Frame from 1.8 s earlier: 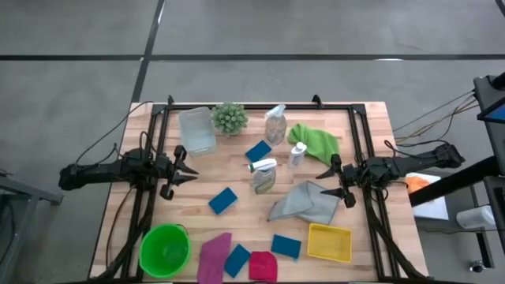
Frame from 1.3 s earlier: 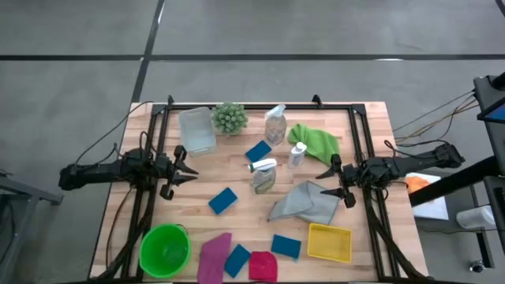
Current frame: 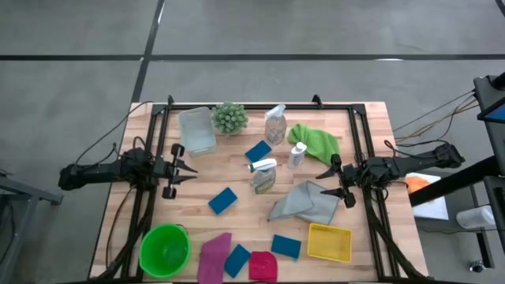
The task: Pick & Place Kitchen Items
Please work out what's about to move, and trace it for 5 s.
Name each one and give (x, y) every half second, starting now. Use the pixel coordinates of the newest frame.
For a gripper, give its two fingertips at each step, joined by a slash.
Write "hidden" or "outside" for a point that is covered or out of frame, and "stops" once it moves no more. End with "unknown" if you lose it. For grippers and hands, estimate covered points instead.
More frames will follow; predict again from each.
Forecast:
robot's left gripper: (198, 173)/(197, 177) (199, 173)/(198, 177) (199, 173)/(198, 177) (200, 167)/(199, 170) (200, 158)/(200, 168) (199, 152)/(200, 166) stops
robot's right gripper: (319, 192)/(315, 180) (321, 190)/(317, 177) (325, 183)/(321, 170) (324, 181)/(320, 168) (310, 173)/(310, 161) (291, 164)/(295, 144) (281, 134)/(282, 114) (276, 121)/(274, 103) (276, 121)/(274, 107) (277, 117)/(277, 114) (279, 109)/(279, 106)

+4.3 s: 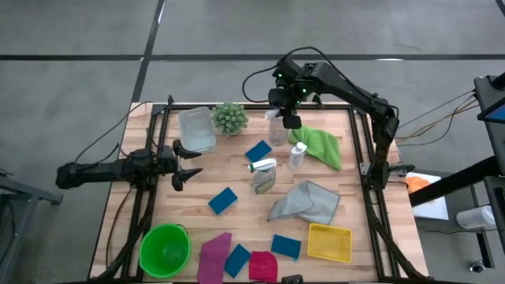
clear spray bottle: (278, 128) (278, 125) (256, 131) (237, 137) (230, 150) (223, 162) stops
robot's left gripper: (202, 155)/(202, 170) (201, 152)/(203, 167) (199, 147)/(202, 161) (206, 142)/(211, 157) (213, 136)/(218, 152) (220, 138)/(224, 154) (221, 141)/(224, 150) (223, 147)/(223, 149) stops
robot's right gripper: (276, 116)/(276, 113) (279, 112)/(278, 110) (269, 111)/(269, 108) (242, 125)/(241, 122) (232, 142)/(231, 139) (228, 147)/(226, 144) (228, 148)/(226, 145) (228, 149)/(227, 146) (227, 149)/(226, 146) (227, 150)/(225, 148) (225, 153)/(222, 146)

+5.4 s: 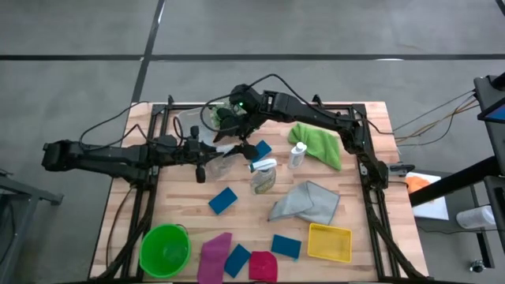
clear spray bottle: (221, 163) (221, 163) (222, 160) (220, 154) (208, 137) (196, 120) (190, 113) (189, 111) (191, 111) (190, 114) (192, 118)
robot's left gripper: (223, 151)/(223, 152) (222, 150)/(223, 151) (222, 149)/(223, 151) (218, 143)/(218, 144) (200, 127)/(201, 129) (186, 109)/(187, 110) (178, 101)/(179, 101) (182, 99)/(183, 100) (187, 100)/(188, 101) (184, 100)/(190, 102) (188, 105)/(194, 108)
robot's right gripper: (223, 157)/(215, 143) (208, 152)/(197, 136) (238, 119)/(229, 102) (277, 126)/(273, 109) (296, 140)/(293, 124) (292, 147)/(289, 131) stops

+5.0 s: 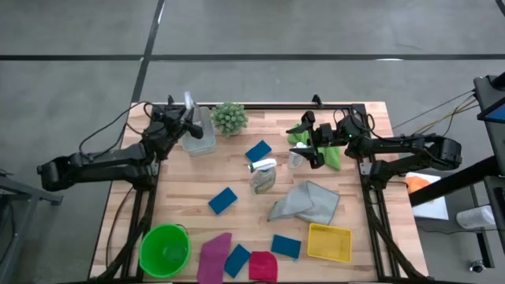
robot's left gripper: (188, 106)/(194, 108) (181, 108)/(193, 113) (182, 112)/(194, 120) (196, 125)/(201, 137) (202, 141)/(201, 157) (220, 152)/(221, 168) (248, 155)/(250, 171) (252, 156)/(254, 173) (256, 154)/(258, 170) (255, 153)/(258, 166) (257, 161)/(257, 165)

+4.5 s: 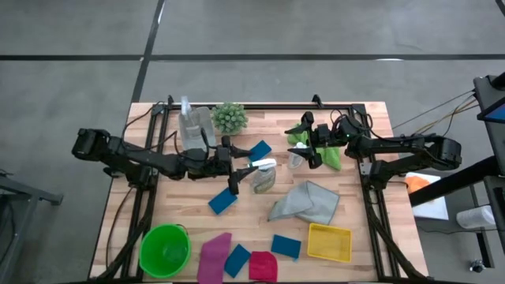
spray bottle with green label: (264, 177) (255, 175) (246, 173) (238, 171) (215, 152) (193, 135) (190, 132) (196, 134) (199, 134) (198, 133) (196, 131)
robot's left gripper: (255, 153)/(258, 166) (257, 161)/(257, 165) (242, 154)/(243, 158) (222, 156)/(222, 160) (195, 139)/(196, 143) (182, 122)/(183, 126) (184, 120)/(185, 123) (191, 122)/(192, 125) (195, 121)/(197, 124) (193, 118)/(196, 124) (189, 112)/(195, 121)

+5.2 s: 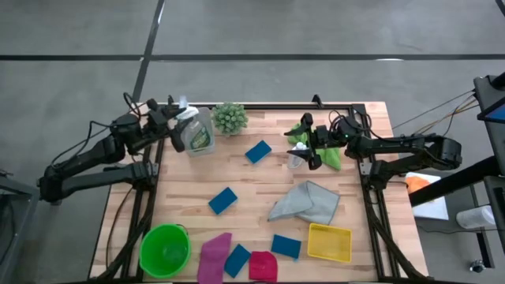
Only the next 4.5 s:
small white bottle: (297, 155) (297, 155) (297, 155) (297, 155) (297, 155) (297, 155) (297, 155) (296, 155) (276, 154) (245, 144)
robot's left gripper: (187, 108)/(192, 117) (190, 112)/(194, 122) (199, 125)/(201, 135) (201, 127)/(202, 138) stops
robot's right gripper: (287, 151)/(284, 135) (285, 153)/(283, 138) (281, 158)/(277, 143) (267, 167)/(262, 152) (286, 166)/(286, 151) (298, 156)/(300, 142) (298, 155)/(299, 141) (298, 151)/(298, 147) (286, 150)/(286, 146) (256, 138)/(255, 134)

